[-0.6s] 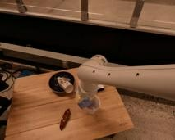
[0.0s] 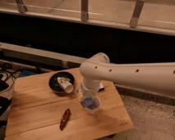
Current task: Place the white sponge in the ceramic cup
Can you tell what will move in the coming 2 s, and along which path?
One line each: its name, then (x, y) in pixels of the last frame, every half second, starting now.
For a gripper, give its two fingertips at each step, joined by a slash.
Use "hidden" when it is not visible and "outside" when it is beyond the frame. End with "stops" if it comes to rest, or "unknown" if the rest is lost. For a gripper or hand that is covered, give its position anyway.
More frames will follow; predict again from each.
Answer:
pale blue sponge: (87, 102) (92, 103) (93, 103) (93, 104) (94, 104)
robot's right gripper: (86, 98)/(88, 98) (90, 99)/(92, 99) (85, 102)/(98, 99) (82, 103)/(101, 99) (83, 104)/(101, 99)

